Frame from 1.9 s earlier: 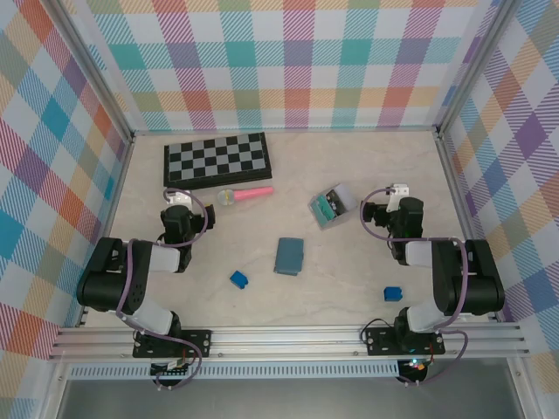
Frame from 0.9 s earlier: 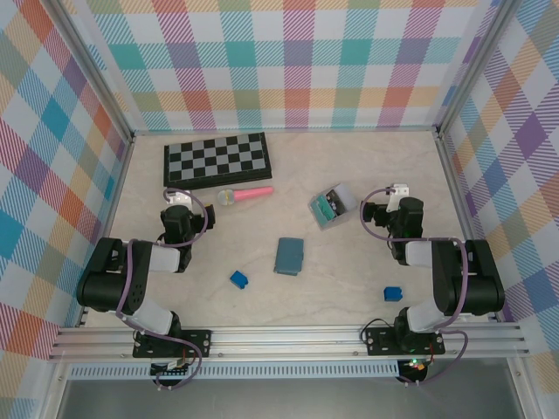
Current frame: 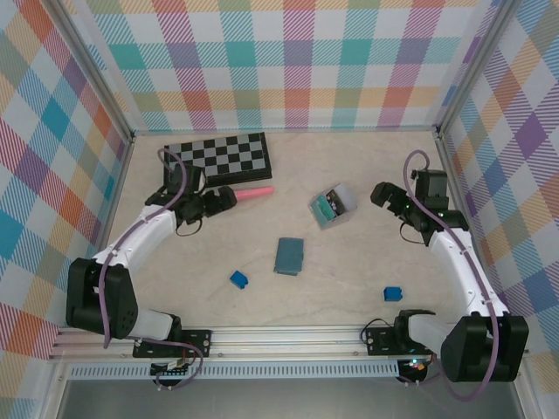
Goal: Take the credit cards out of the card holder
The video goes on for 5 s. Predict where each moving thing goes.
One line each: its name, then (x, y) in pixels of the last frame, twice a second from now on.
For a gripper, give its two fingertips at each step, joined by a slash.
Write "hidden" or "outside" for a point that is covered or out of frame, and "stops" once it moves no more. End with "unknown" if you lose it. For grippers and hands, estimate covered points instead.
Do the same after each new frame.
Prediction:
teal card holder: (289, 256) (289, 256) (289, 256) (289, 256) (287, 256) (278, 251) (257, 240) (255, 238) (271, 243) stops
robot's left gripper: (204, 211)/(231, 200) (256, 242)/(274, 234) (267, 250)/(278, 243) (272, 255)/(282, 249) (276, 256)/(285, 250) (275, 254)/(279, 251) (235, 230)/(238, 230) (257, 231)/(264, 232) (252, 236)/(278, 232) (217, 247)/(245, 234) (216, 252)/(243, 238)
robot's right gripper: (378, 193)/(405, 207) (329, 219)/(349, 227) (301, 252)/(309, 254) (299, 255)/(304, 256) (297, 256)/(302, 257) (294, 254)/(302, 256) (295, 229)/(313, 233) (318, 227)/(336, 235) (316, 230)/(333, 236) (274, 220)/(292, 218) (260, 225)/(279, 220)

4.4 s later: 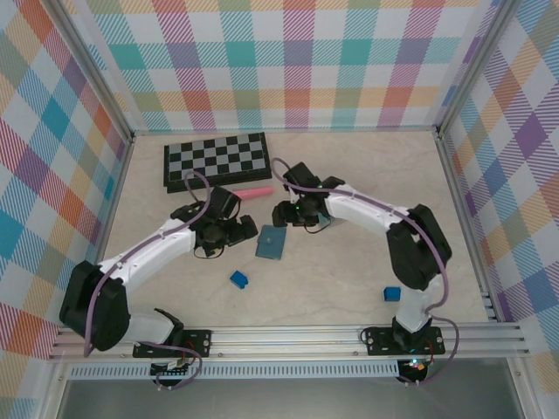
robot's left gripper: (221, 245)/(250, 232) (215, 252)/(243, 238) (220, 251)/(246, 237) (230, 250)/(255, 235) (244, 259)/(260, 248) (254, 260)/(266, 251) (260, 250)/(270, 244) (260, 258)/(270, 252) (262, 259)/(270, 253) (266, 258)/(273, 253) (268, 254)/(270, 253)
robot's right gripper: (279, 222)/(296, 222) (261, 223)/(280, 218) (267, 227)/(286, 221) (290, 240)/(307, 234) (282, 245)/(297, 240) (282, 245)/(293, 243) (283, 257)/(292, 257) (282, 252)/(291, 252) stops

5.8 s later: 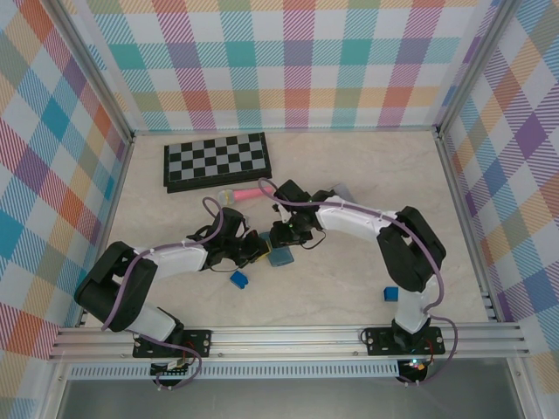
teal card holder: (276, 249) (276, 249) (276, 249) (276, 249) (276, 249) (276, 248) (275, 248) (274, 249) (273, 249) (262, 244) (264, 243)
robot's left gripper: (269, 252)/(269, 251) (269, 252)/(269, 251) (269, 251)/(269, 251) (269, 251)/(269, 251) (268, 251)/(268, 251) (268, 250)/(268, 250) (266, 252)/(266, 252) (266, 252)/(266, 252) (237, 248)/(259, 235) (218, 243)/(242, 226) (228, 249)/(250, 231)
robot's right gripper: (275, 244)/(285, 242) (274, 247)/(283, 245) (274, 246)/(283, 245) (273, 247)/(285, 246) (276, 245)/(285, 244) (279, 244)/(287, 243) (292, 240)/(300, 240) (286, 242)/(294, 242) (289, 239)/(290, 239) (273, 229)/(274, 229) (284, 228)/(285, 228)

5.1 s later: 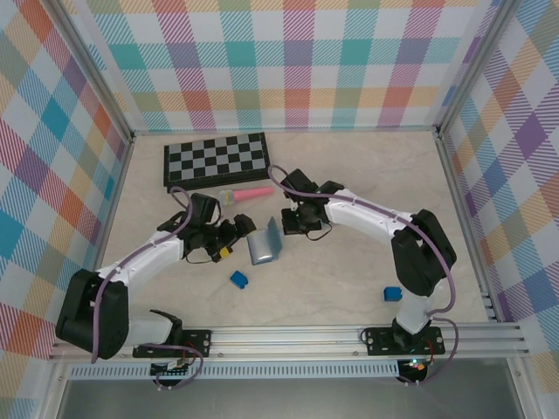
robot's left gripper: (232, 249)/(253, 231) (248, 244)/(260, 231) (253, 241)/(265, 230) (254, 245)/(271, 231) (261, 248)/(277, 236) (276, 241)/(292, 229) (280, 241)/(291, 233) (279, 242)/(281, 240) (279, 244)/(279, 244) stops
robot's right gripper: (290, 229)/(291, 229) (304, 242)/(305, 242) (302, 243)/(303, 243) (301, 244)/(302, 244) (297, 244)/(298, 244) (297, 241)/(305, 241) (303, 235)/(309, 236) (297, 234)/(299, 235) (297, 226)/(303, 227) (284, 240)/(285, 240) (287, 247)/(288, 248)

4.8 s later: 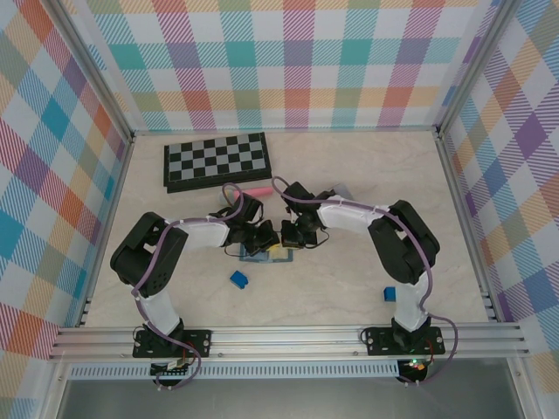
robot's left gripper: (278, 244)/(278, 244) (267, 237)/(275, 233) (246, 246)/(258, 239) (245, 249)/(258, 242) (253, 247)/(263, 241) (263, 242)/(266, 239) (267, 243)/(267, 243) (273, 245)/(279, 240) (277, 243)/(284, 237) (275, 240)/(284, 233) (270, 239)/(276, 235)
robot's right gripper: (286, 246)/(287, 246) (288, 247)/(289, 247) (288, 247)/(289, 247) (288, 247)/(288, 247) (287, 248)/(288, 248) (287, 248)/(288, 248) (288, 247)/(289, 247) (289, 246)/(290, 246) (291, 241)/(294, 241) (293, 237)/(299, 238) (285, 238)/(289, 239)

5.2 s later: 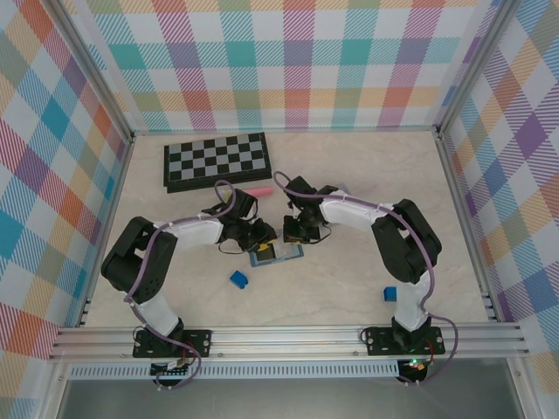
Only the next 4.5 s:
white patterned credit card: (285, 244) (285, 244) (285, 244) (285, 244) (285, 240) (285, 223) (284, 210) (283, 197) (308, 182) (337, 177)
robot's left gripper: (270, 244)/(275, 240) (272, 244)/(276, 240) (271, 245)/(276, 241) (274, 243)/(275, 242) (266, 242)/(266, 242) (256, 232)/(256, 232) (267, 209)/(267, 209) (268, 200)/(268, 200) (234, 227)/(255, 209) (217, 228)/(244, 214)
robot's right gripper: (288, 241)/(291, 242) (289, 245)/(293, 245) (287, 245)/(290, 246) (286, 245)/(290, 246) (287, 245)/(291, 245) (277, 223)/(288, 226) (275, 217)/(287, 224) (284, 211)/(284, 211) (312, 194)/(312, 194) (346, 180)/(346, 180)

